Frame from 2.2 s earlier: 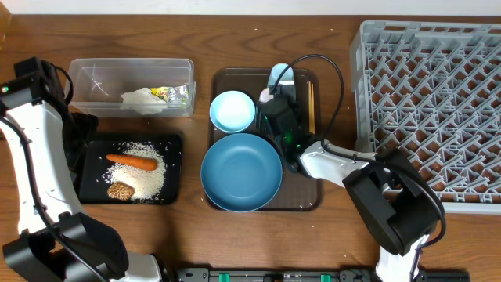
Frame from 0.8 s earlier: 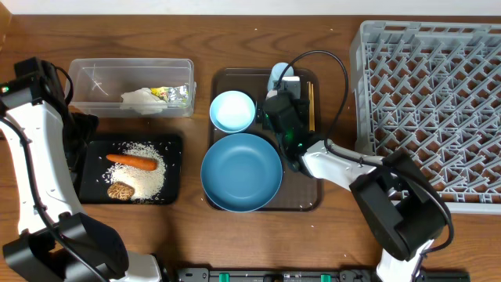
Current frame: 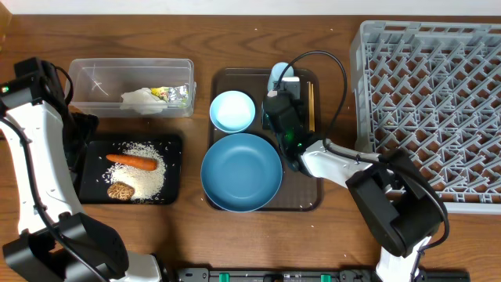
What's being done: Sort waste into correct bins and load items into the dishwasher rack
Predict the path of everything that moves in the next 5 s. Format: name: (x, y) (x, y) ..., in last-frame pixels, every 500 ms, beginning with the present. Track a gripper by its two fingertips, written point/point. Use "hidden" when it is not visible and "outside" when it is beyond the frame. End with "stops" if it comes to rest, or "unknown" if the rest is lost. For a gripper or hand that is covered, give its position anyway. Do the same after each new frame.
pink cup: (275, 105) hidden hidden (467, 77) (444, 96) (447, 103) stops
light blue cup: (281, 81) (281, 81) (281, 81) (281, 81) (281, 81) (281, 81) (281, 81) (281, 81) (281, 81) (281, 81) (294, 67)
robot's right gripper: (267, 98)/(287, 98) (274, 104)/(294, 103) (337, 75)/(360, 79) (477, 50)/(499, 64) (463, 62)/(489, 77) (435, 28)/(473, 38) (288, 62)/(324, 55) (273, 48)/(309, 39) (264, 76)/(296, 67) (270, 77)/(292, 72) (274, 70)/(291, 66)

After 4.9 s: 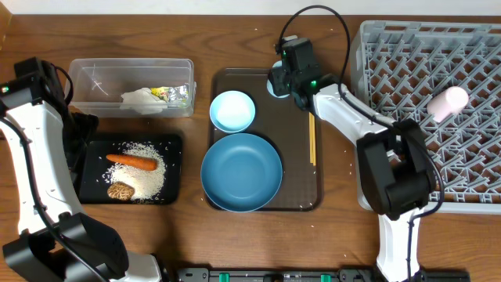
light blue cup: (280, 79) (331, 33) hidden (465, 78) (463, 81) stops
robot's right gripper: (273, 74)/(289, 71) (325, 26)/(346, 25) (499, 28)/outside (486, 54)/outside (476, 48)/outside (353, 17)/(393, 12) (227, 134)/(253, 116) (200, 200)/(217, 182) (210, 204)/(222, 190) (216, 201)/(220, 197) (215, 202)/(222, 195)

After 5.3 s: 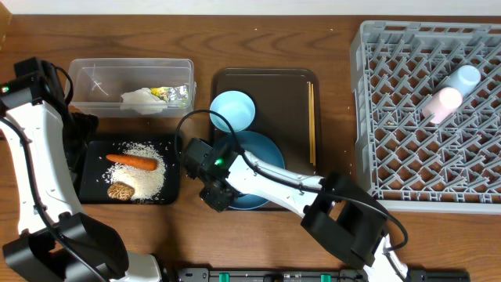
dark blue plate: (244, 170) (246, 165) (262, 145) (327, 98) (407, 73) (412, 99) (432, 120) (421, 119) (413, 118) (415, 119) (427, 130)
robot's right gripper: (218, 202)/(223, 196) (219, 193)/(220, 193) (221, 176)/(221, 176) (289, 95)/(289, 95) (415, 59)/(415, 59) (417, 88)/(417, 88) (439, 101)/(439, 101) (435, 102)/(435, 102) (411, 102)/(411, 102) (418, 100)/(418, 100) (449, 107)/(451, 110)

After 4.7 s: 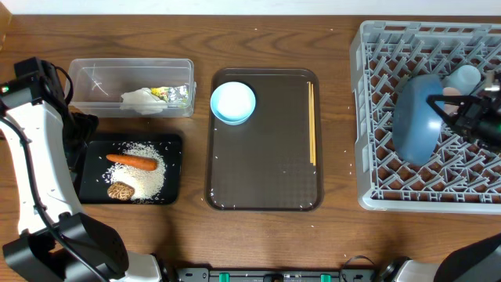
dark blue plate: (418, 119) (433, 137) (434, 161) stops
light blue bowl: (233, 103) (233, 103) (233, 103) (233, 103) (233, 103) (233, 103) (236, 106) (240, 109) (245, 111) stops
robot's right gripper: (430, 100)/(430, 100) (456, 110)/(469, 127) (461, 105)/(489, 136) (389, 93)/(426, 105) (251, 79)/(284, 64) (206, 124)/(229, 99) (219, 133)/(236, 111) (234, 136)/(244, 124) (238, 130)/(243, 125) (240, 134)/(244, 129) (240, 134)/(243, 131)

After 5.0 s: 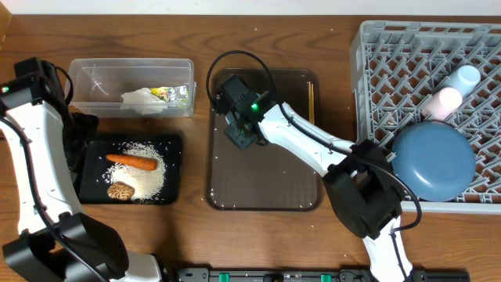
light blue bowl: (246, 111) (246, 111) hidden hidden (252, 123) (252, 123) (252, 123) (252, 123) (252, 123) (256, 120) (299, 91)
robot's right gripper: (240, 134)/(243, 130) (239, 136)/(244, 131) (239, 137)/(243, 134) (241, 133)/(241, 133) (345, 48)/(345, 48) (421, 48)/(422, 48) (271, 101)/(286, 87) (229, 154)/(240, 136) (238, 151)/(245, 140) (241, 142)/(241, 142) (273, 84)/(273, 84)

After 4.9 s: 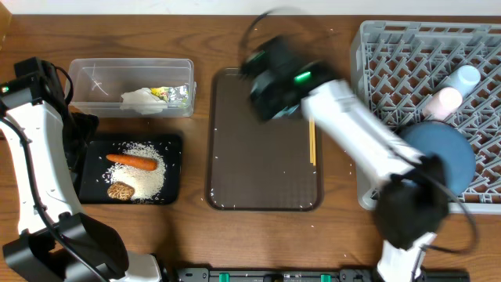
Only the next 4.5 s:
light blue bowl: (283, 98) (406, 49) (412, 44) (399, 45) (398, 49) (393, 40) (391, 45) (402, 47) (410, 52) (410, 57)
robot's right gripper: (260, 98)/(260, 98) (394, 45)/(394, 45) (399, 43)/(399, 43) (385, 46)/(385, 46) (383, 47)/(383, 47) (381, 38)/(381, 38) (379, 43)/(379, 43) (398, 47)/(398, 47) (398, 51)/(400, 53) (419, 69)/(437, 82)

